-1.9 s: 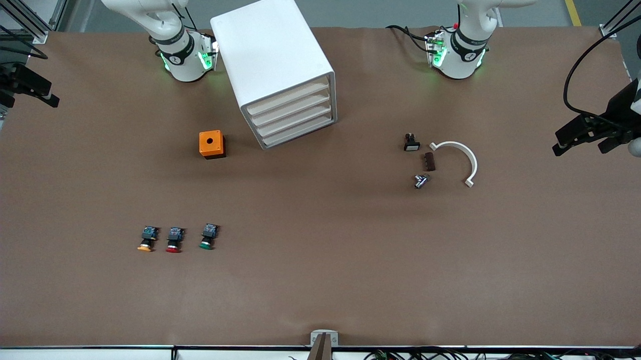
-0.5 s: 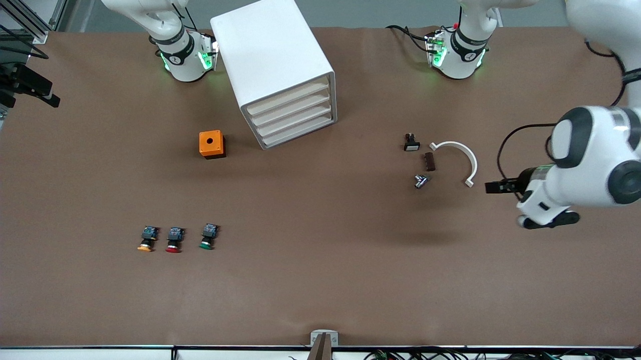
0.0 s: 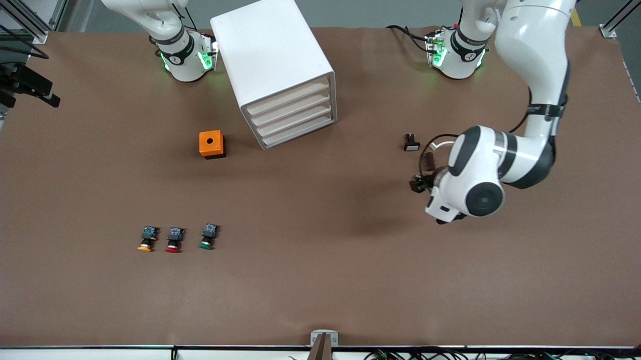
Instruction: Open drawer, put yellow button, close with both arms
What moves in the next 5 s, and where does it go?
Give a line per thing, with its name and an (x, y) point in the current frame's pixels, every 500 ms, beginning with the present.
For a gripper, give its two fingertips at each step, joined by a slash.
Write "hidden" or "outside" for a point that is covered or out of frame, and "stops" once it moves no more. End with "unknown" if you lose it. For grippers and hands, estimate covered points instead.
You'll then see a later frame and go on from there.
white drawer: (276, 66) (276, 66) (276, 66) (276, 66) (276, 66) (276, 66) (277, 66) (281, 78) (291, 99) (299, 117) (299, 117)
robot's left gripper: (417, 179)/(444, 169) (360, 160)/(379, 137) (330, 140)/(338, 112) (317, 123)/(319, 100) (313, 106)/(314, 91) (309, 92)/(309, 83) (306, 84)/(305, 81) (307, 86)/(306, 84) (319, 113)/(319, 112) (326, 130)/(326, 128) (330, 145)/(332, 128)
robot's right gripper: (16, 103)/(57, 103) (16, 103)/(57, 103) (16, 103)/(57, 103) (16, 103)/(57, 103) (16, 103)/(57, 103) (15, 103)/(57, 103) (13, 103)/(56, 103) (18, 109)/(60, 110) (36, 144)/(75, 145) (76, 201)/(109, 202) (108, 230)/(136, 232)

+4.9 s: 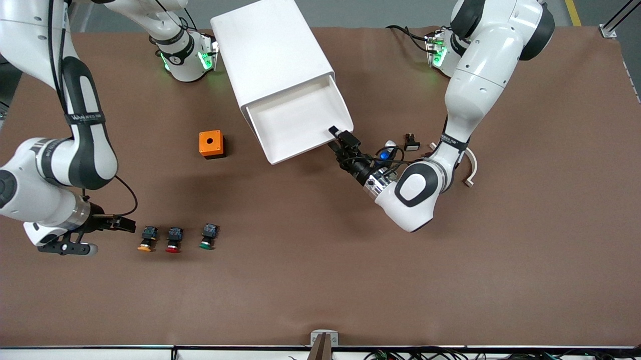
yellow push button: (148, 239) (148, 239) (148, 239) (148, 239) (145, 236) (147, 215) (183, 184) (236, 153) (287, 125) (298, 125) (309, 124)
robot's left gripper: (329, 141)/(330, 128) (329, 159)/(342, 134) (342, 184)/(360, 159) (353, 203)/(373, 181) (343, 211)/(367, 193) (337, 208)/(363, 192) (341, 209)/(368, 193) (344, 208)/(371, 192) (342, 205)/(369, 188) (339, 201)/(366, 186) (336, 198)/(363, 183)
robot's right gripper: (103, 227)/(132, 229) (122, 233)/(148, 237) (132, 233)/(157, 236) (141, 233)/(159, 235) (145, 232)/(156, 233) (140, 209)/(151, 214) (185, 166)/(196, 174) (257, 136)/(266, 146) (291, 117)/(298, 127) (306, 121)/(312, 132) (314, 118)/(320, 128)

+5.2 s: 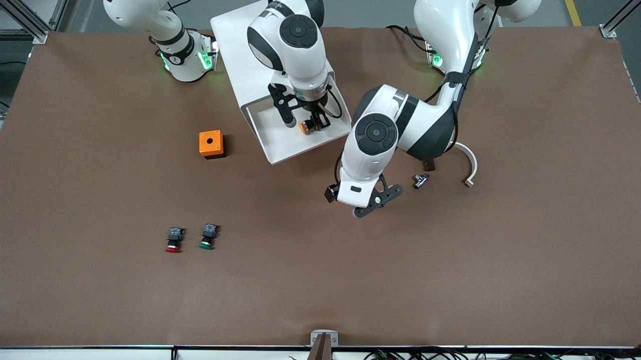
white drawer: (299, 117) (299, 117) (299, 117) (299, 117) (297, 112) (290, 96) (282, 79) (276, 66) stops
robot's left gripper: (336, 197)/(362, 182) (336, 197)/(363, 182) (331, 189)/(357, 175) (314, 170)/(341, 157) (302, 156)/(328, 143) (288, 142)/(314, 129) (276, 126)/(300, 112) (272, 123)/(294, 107) (271, 122)/(292, 106) (273, 125)/(294, 108) (289, 151)/(312, 134)
robot's right gripper: (316, 116)/(321, 127) (309, 109)/(323, 132) (242, 128)/(267, 148) (134, 143)/(167, 153) (56, 144)/(93, 145) (32, 140)/(72, 141) (25, 141)/(67, 141) (8, 140)/(52, 140) (14, 135)/(56, 135) (5, 113)/(48, 113) (6, 101)/(48, 100)

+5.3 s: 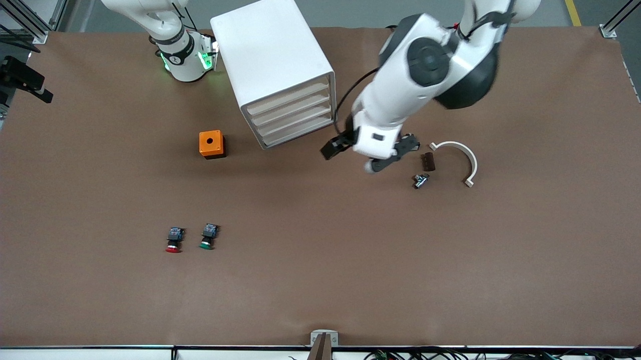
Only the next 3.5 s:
robot's left gripper: (327, 156)/(354, 139) (440, 146)/(472, 135) (505, 152)/(541, 145) (530, 169)/(566, 164) (531, 167)/(569, 163) (539, 155)/(579, 152) (545, 135)/(587, 133) (544, 134)/(587, 132)

